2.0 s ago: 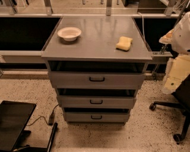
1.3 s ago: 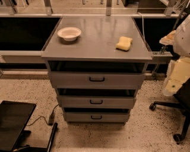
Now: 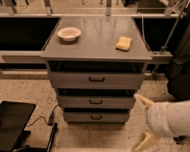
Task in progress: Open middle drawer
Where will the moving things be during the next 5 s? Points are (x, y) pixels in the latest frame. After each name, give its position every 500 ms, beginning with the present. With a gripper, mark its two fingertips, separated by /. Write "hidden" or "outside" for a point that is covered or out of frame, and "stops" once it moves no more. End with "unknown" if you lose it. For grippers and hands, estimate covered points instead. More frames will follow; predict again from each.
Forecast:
robot gripper: (134, 95)/(133, 151) (118, 115)/(120, 151) (111, 123)/(115, 151) (111, 120)/(115, 151) (112, 105)/(115, 146) (113, 92)/(113, 130) (117, 86)/(116, 121) (117, 88)/(116, 123) (118, 94)/(116, 128) (117, 98)/(113, 129) (118, 97)/(113, 126)

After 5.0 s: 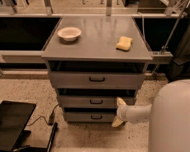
robot gripper: (118, 97)/(113, 126) (118, 97)/(113, 126) (117, 98)/(111, 124) (115, 99)/(110, 123) (116, 96)/(110, 122) (115, 93)/(107, 117) (113, 90)/(105, 113) (113, 90)/(105, 113) (113, 90)/(106, 114) (111, 90)/(106, 109) (110, 92)/(107, 104)

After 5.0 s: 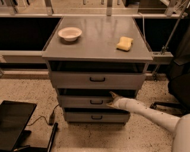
gray drawer with black handle: (96, 99) (97, 100) (97, 100) (97, 101) (97, 101) (97, 101) (97, 102) (97, 103) stops
robot gripper: (110, 92)/(107, 104) (110, 92)/(106, 104) (110, 93)/(107, 105) (109, 96)/(107, 106) (109, 97)/(107, 106) (109, 98)/(107, 106) (109, 99)/(107, 107) (112, 101)/(110, 109) (113, 102)/(110, 109) stops

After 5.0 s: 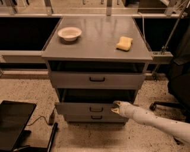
gray drawer with black handle: (96, 104) (97, 104) (97, 104) (97, 105) (96, 105) (96, 106) (96, 106) (96, 107) stops
robot gripper: (114, 102)/(111, 109) (114, 103)/(112, 111) (114, 104)/(112, 111) (114, 105)/(112, 111) (114, 105)/(112, 112) (115, 105)/(112, 112) (115, 106)/(112, 113) (115, 108)/(113, 115) (115, 109)/(113, 116) (115, 110)/(113, 117) (115, 111)/(113, 118)

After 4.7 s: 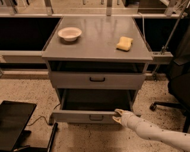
robot gripper: (115, 110)/(113, 117) (115, 111)/(113, 118) (116, 113)/(113, 120) (117, 118)/(116, 122) (120, 131)/(119, 135) (123, 143)/(121, 149) (123, 143)/(121, 149) (124, 141)/(120, 151) (129, 136)/(121, 151) (131, 130)/(121, 150) (125, 117)/(117, 145)

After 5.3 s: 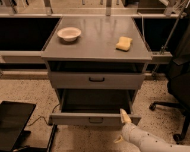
robot gripper: (121, 109)/(114, 142) (121, 107)/(115, 139) (123, 100)/(118, 131) (124, 98)/(118, 129) (125, 99)/(119, 128) (127, 100)/(120, 128) (125, 105)/(119, 133) (125, 103)/(118, 131) (123, 101)/(117, 129) (124, 102)/(118, 128) (122, 104)/(117, 127)

